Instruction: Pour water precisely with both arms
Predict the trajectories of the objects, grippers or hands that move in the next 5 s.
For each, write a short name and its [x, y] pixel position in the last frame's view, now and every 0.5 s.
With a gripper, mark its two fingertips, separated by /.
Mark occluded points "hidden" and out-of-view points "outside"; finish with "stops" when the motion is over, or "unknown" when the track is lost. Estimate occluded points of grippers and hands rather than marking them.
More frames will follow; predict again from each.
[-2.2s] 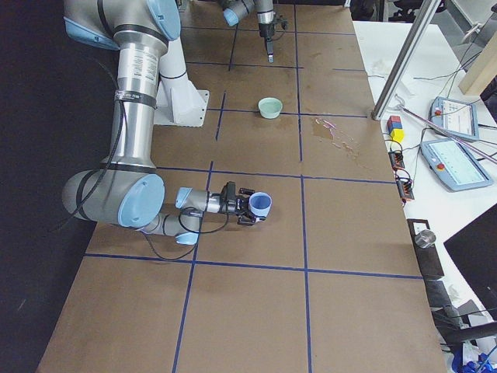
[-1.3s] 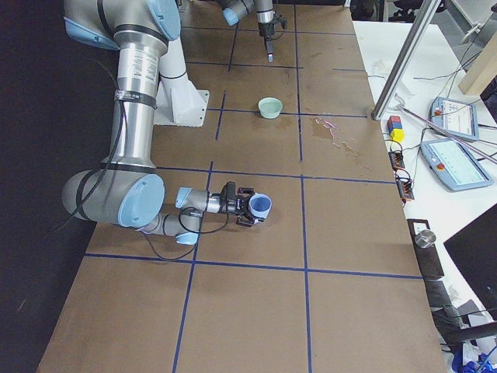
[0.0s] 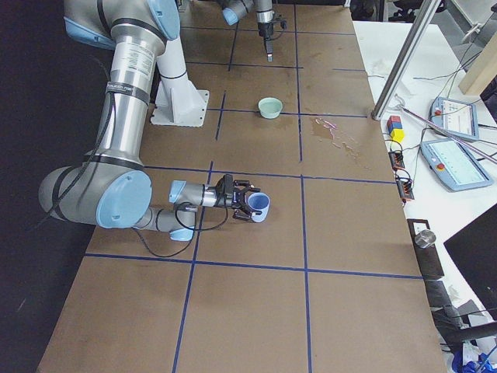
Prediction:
robot's left gripper: [267, 59]/[269, 64] [267, 60]/[269, 64] [267, 59]/[269, 64] [267, 59]/[269, 64] [268, 50]/[270, 55] [270, 38]/[270, 45] [262, 54]/[262, 61] [259, 77]/[261, 85] [260, 87]/[262, 95] [261, 93]/[263, 100] [263, 98]/[265, 105]
robot's right gripper: [261, 193]/[262, 214] [261, 191]/[262, 212] [264, 192]/[265, 214] [272, 200]/[274, 222] [275, 211]/[278, 236] [275, 224]/[278, 250] [265, 237]/[271, 265] [260, 239]/[268, 266] [253, 225]/[262, 252] [246, 227]/[255, 254] [243, 229]/[252, 257]

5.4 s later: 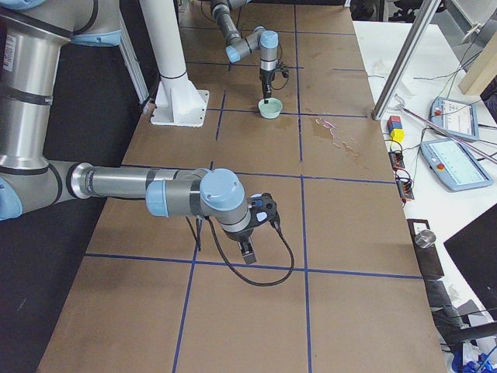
pale green bowl: [270, 108] [272, 101] [273, 95] [273, 79] [273, 57] [272, 49] [271, 44] stops
robot's left gripper: [264, 103]/[265, 105] [267, 103]/[267, 104] [271, 91]/[271, 91] [274, 75]/[274, 75] [274, 57]/[274, 57] [274, 44]/[274, 44] [271, 43]/[271, 43] [271, 42]/[271, 42] [274, 37]/[273, 39] [283, 17]/[283, 21] outside/[285, 1]
robot's right gripper: [243, 229]/[251, 257] [243, 229]/[251, 256] [243, 229]/[251, 256] [245, 227]/[254, 254] [245, 223]/[255, 250] [244, 221]/[253, 248] [244, 219]/[253, 247] [244, 218]/[253, 246] [244, 218]/[254, 245] [245, 220]/[253, 247] [243, 227]/[249, 255]

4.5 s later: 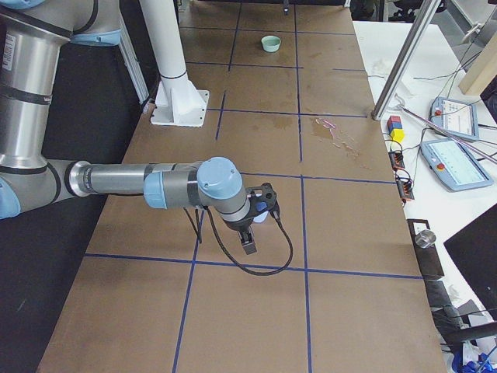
robot's left gripper: [284, 15]/[283, 19] outside outside outside outside outside outside outside stops
robot's right gripper: [244, 220]/[253, 247] [243, 227]/[248, 255] [240, 229]/[243, 258] [238, 228]/[241, 255] [232, 224]/[234, 252] stops

